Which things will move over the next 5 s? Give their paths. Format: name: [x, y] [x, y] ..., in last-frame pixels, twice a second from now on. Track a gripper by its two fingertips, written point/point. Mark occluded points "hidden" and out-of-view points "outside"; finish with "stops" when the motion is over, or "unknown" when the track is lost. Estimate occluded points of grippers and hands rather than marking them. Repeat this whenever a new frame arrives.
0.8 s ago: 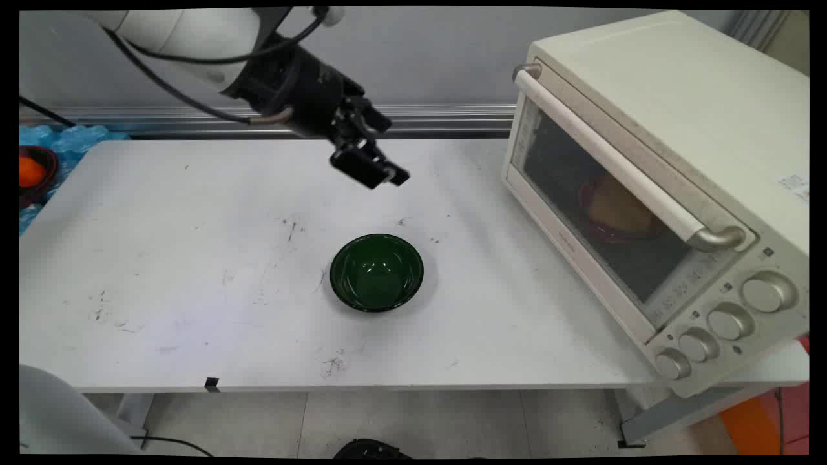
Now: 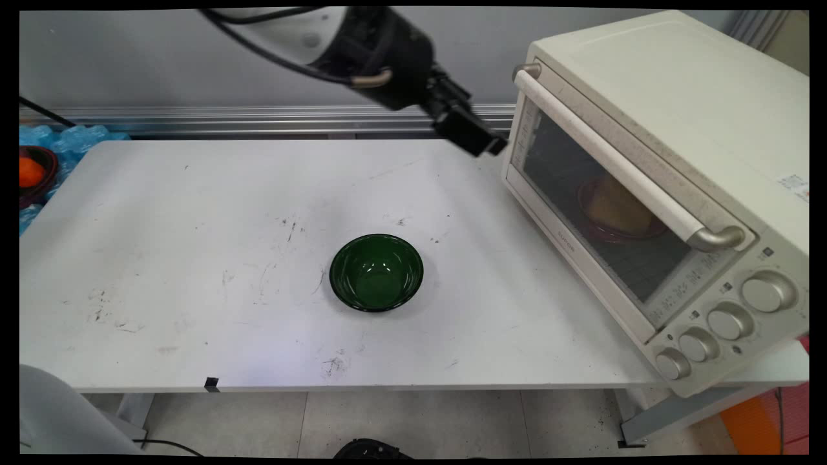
toaster oven door with handle: [605, 203] [605, 203] [605, 203] [605, 203] [605, 203] [605, 203] [603, 204] [598, 206] [586, 214] [570, 227] [555, 238]
black robot gripper: [499, 149]/[488, 139] [557, 134]/[550, 126] [616, 119]/[612, 112] [639, 112]/[635, 105] [634, 112]/[629, 105] [621, 120]/[615, 114] [611, 132]/[605, 125] [597, 139]/[592, 132] [565, 150]/[560, 143] [519, 167]/[513, 160] [495, 183]/[490, 176]

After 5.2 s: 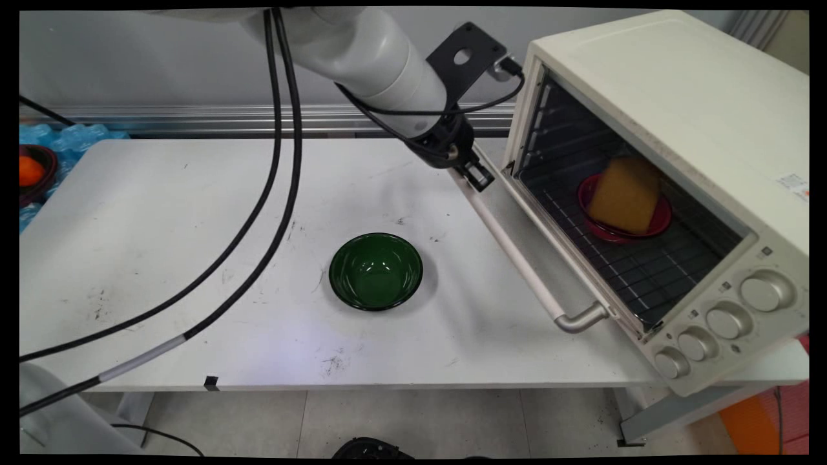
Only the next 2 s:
toaster oven door with handle: [549, 243] [540, 250] [530, 257] [521, 263] [514, 267]
black robot gripper: [487, 189]/[482, 182] [470, 208]/[465, 202] [456, 216]/[452, 210] [437, 219]/[438, 212] [417, 225]/[428, 214]

